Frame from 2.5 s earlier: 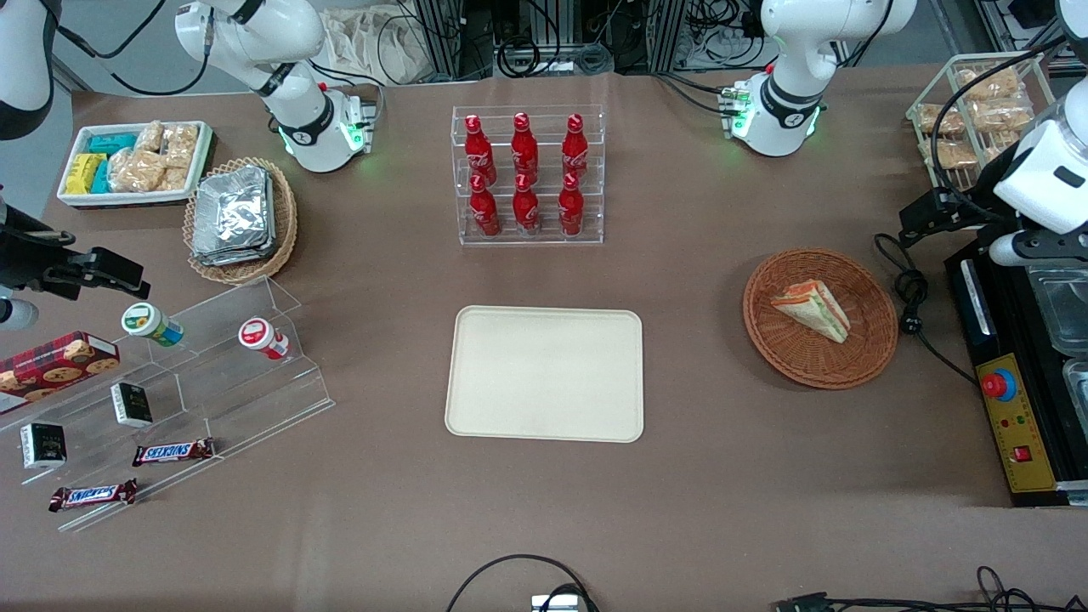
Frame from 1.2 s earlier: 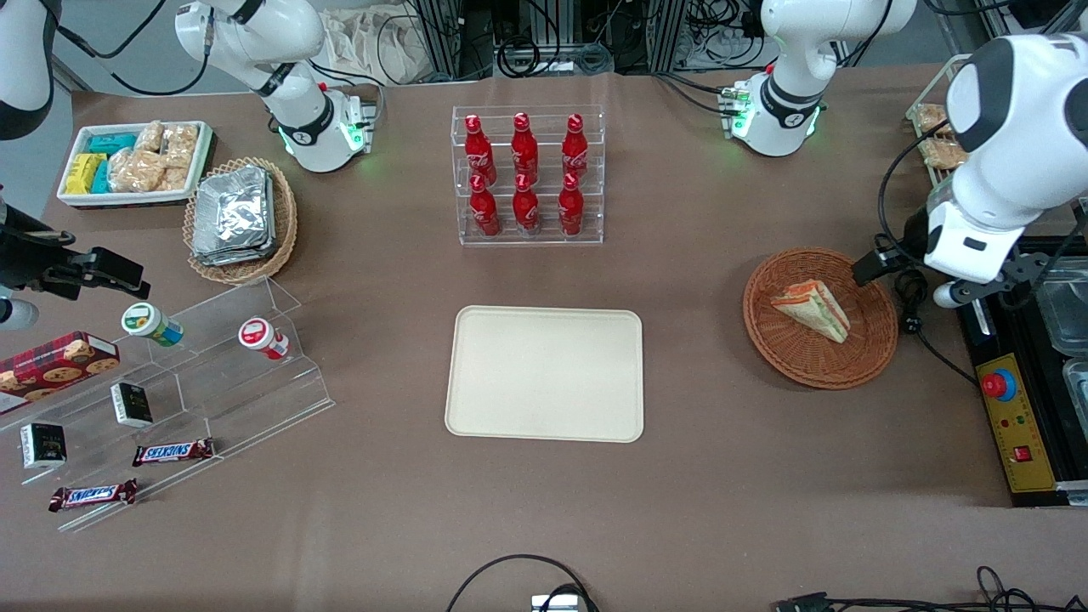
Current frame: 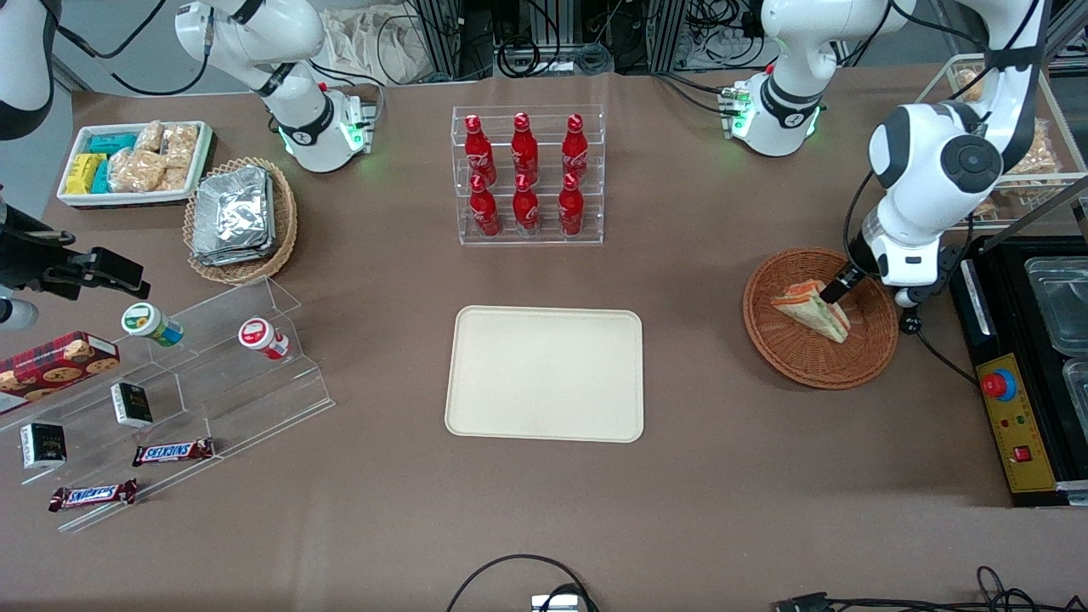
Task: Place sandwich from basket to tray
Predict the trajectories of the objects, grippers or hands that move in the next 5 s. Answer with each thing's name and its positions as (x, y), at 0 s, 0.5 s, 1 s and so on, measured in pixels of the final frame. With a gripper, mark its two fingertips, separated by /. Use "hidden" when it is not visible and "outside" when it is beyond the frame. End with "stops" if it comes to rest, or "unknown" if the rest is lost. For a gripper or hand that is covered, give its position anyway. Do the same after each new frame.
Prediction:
wrapped triangular sandwich: (814, 309) (814, 309) (814, 309) (814, 309) (813, 310) (806, 313) (819, 304) (829, 311) (788, 325) (725, 335) (679, 347)
gripper: (826, 298)/(855, 267) (817, 310)/(841, 277) (808, 315)/(830, 283) (802, 319)/(824, 287) (805, 314)/(816, 298) (796, 312)/(806, 300) (808, 297)/(822, 289) (826, 292)/(846, 290) (775, 304)/(795, 305) (719, 308)/(738, 312) (673, 319)/(691, 322)

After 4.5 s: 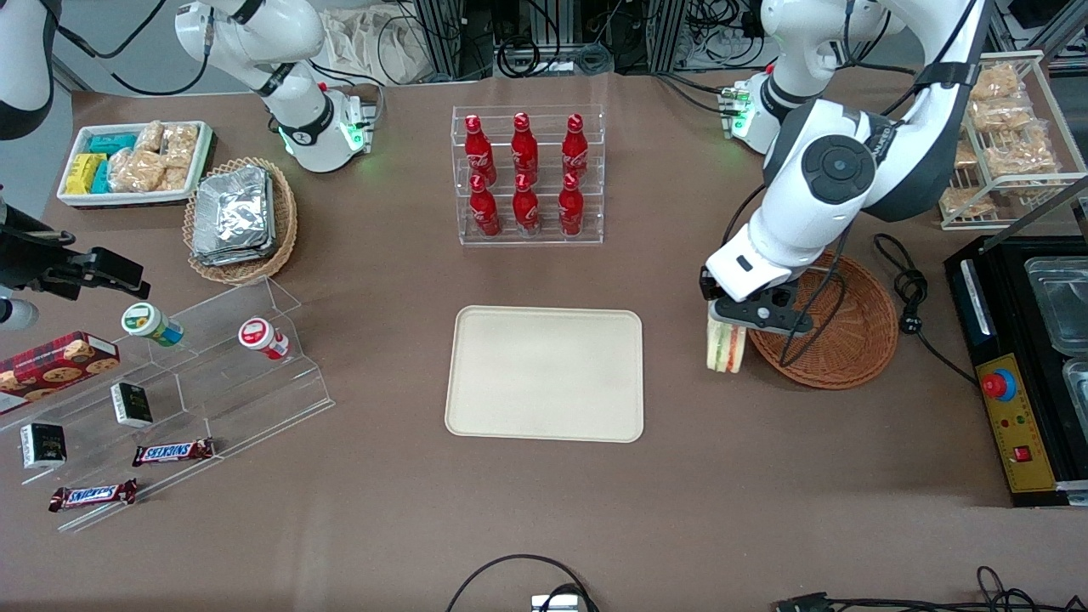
wrapped triangular sandwich: (726, 335) (680, 346) (646, 367) (624, 375) (611, 381) (603, 378) (599, 372) (598, 369) hidden (598, 369) (598, 369)
gripper: (720, 308)/(739, 312) (673, 319)/(692, 322) (636, 341)/(654, 344) (614, 351)/(631, 353) (604, 360)/(620, 361) (597, 359)/(614, 361) (588, 355)/(617, 359) (581, 357)/(626, 362) (594, 366)/(644, 364) (645, 374)/(700, 366) (736, 372)/(794, 353)

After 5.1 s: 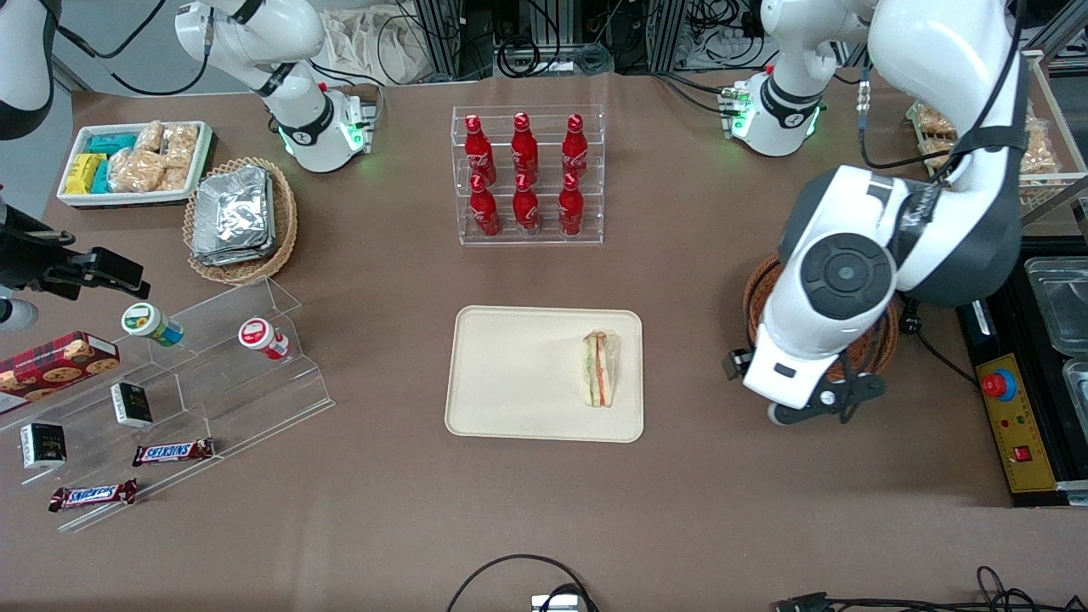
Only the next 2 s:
gripper: (746, 372)/(805, 352) (783, 353)/(847, 337) (869, 309)/(941, 304) (885, 263)/(957, 262) unknown

